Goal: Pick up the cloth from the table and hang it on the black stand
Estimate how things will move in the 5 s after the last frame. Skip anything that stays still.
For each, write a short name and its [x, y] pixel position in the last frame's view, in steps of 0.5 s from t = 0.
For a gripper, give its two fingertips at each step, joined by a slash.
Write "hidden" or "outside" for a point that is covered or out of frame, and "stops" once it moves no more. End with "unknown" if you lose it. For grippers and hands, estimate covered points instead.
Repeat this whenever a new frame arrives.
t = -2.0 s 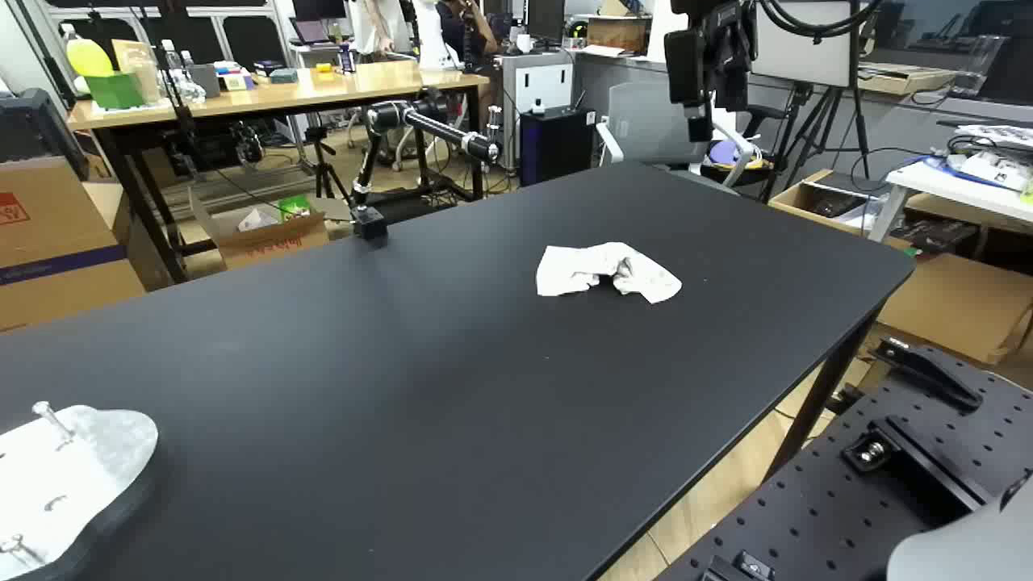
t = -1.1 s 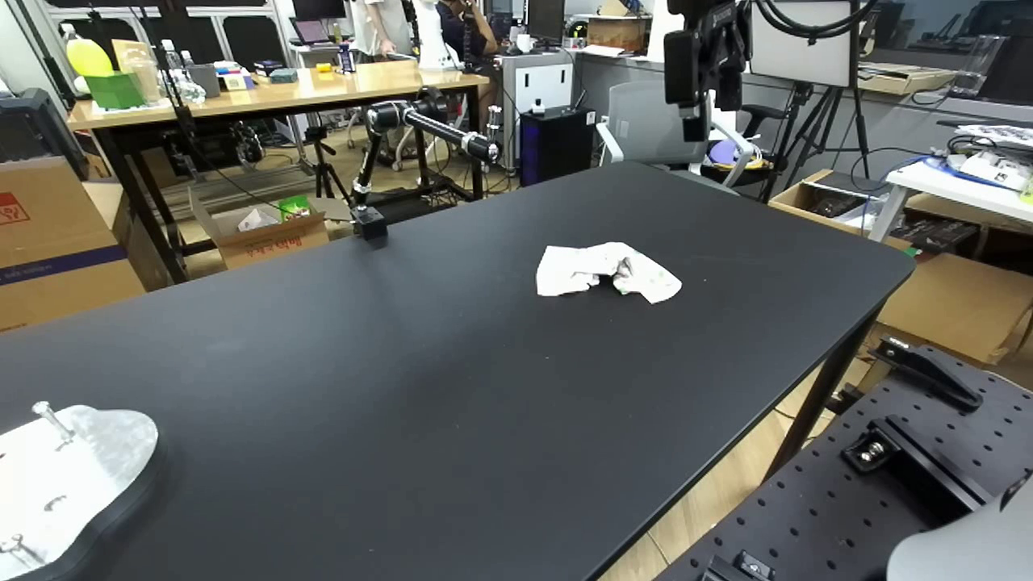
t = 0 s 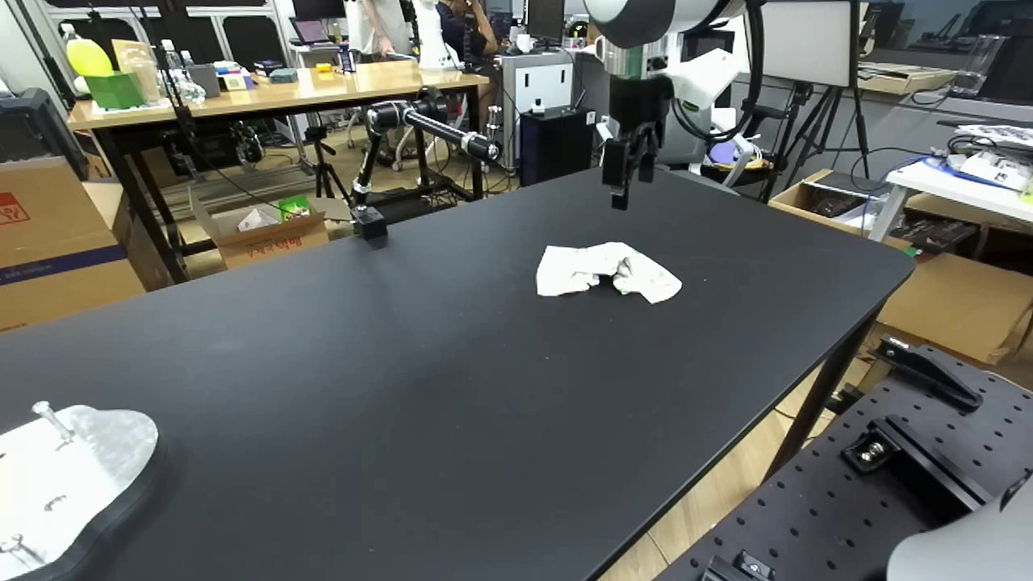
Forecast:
white cloth with green spots: [609, 271] [609, 271] [609, 271] [609, 271] [607, 270] [609, 262] [590, 175] [562, 72] [527, 49] [509, 88] [497, 105]
gripper: [644, 178]/[621, 205] [642, 188]/[625, 217] [621, 218]/[610, 249] [612, 235]/[603, 263] [605, 245]/[602, 257] [610, 233]/[609, 235] [595, 146]/[592, 148] [565, 24]/[562, 26] outside [507, 50]/[504, 51] [482, 74]/[479, 75]

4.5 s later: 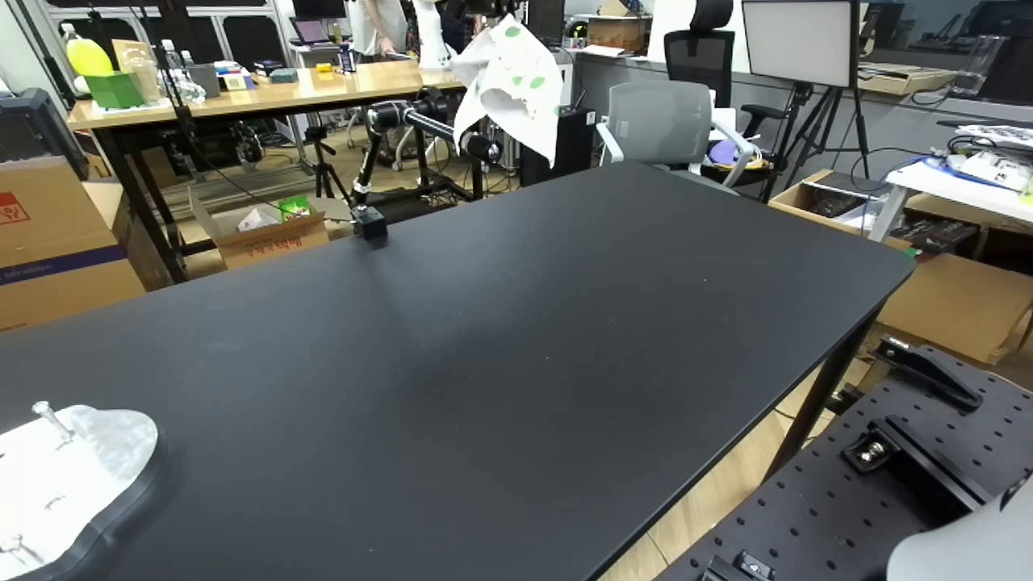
white cloth with green spots: [510, 87] [498, 104] [486, 121] [481, 129] [481, 130] [480, 131] [480, 131] [476, 131] [472, 142] [479, 201] [489, 268]
gripper: [509, 46]/[505, 48] [483, 73]/[480, 75] [484, 82]/[477, 85] [506, 69]/[476, 83] [517, 54]/[473, 73] [511, 49]/[468, 68] [512, 51]/[472, 69] [512, 66]/[494, 75] [526, 91]/[525, 91] [553, 109]/[552, 109] [573, 110]/[573, 110]

